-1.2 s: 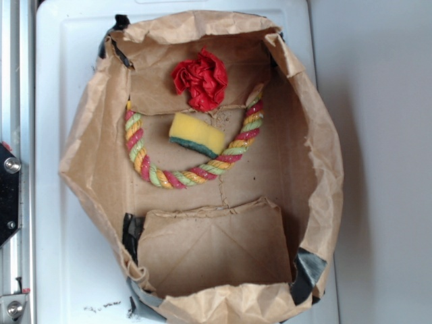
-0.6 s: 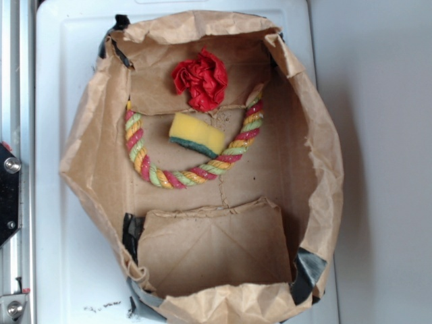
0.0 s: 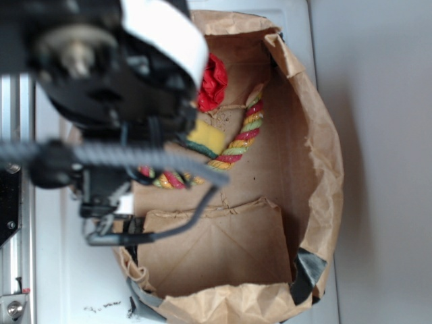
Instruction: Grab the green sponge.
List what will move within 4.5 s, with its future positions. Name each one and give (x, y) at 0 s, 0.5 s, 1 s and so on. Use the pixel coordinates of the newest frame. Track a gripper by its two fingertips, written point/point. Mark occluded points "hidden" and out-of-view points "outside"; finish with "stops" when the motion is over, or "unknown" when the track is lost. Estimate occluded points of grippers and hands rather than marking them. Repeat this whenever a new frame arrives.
yellow and green sponge: (197, 136) (197, 136) (197, 136) (197, 136) (197, 136) (197, 136) (196, 134) (195, 129) (196, 126) (202, 127)
black robot gripper: (130, 192)/(153, 95) (163, 181)/(183, 95) (177, 173)/(197, 95) (182, 172)/(200, 101) (188, 169)/(206, 104) (193, 161)/(207, 111) (188, 144)/(195, 121) (185, 140)/(193, 115) (184, 138)/(192, 111) (184, 139)/(193, 108)

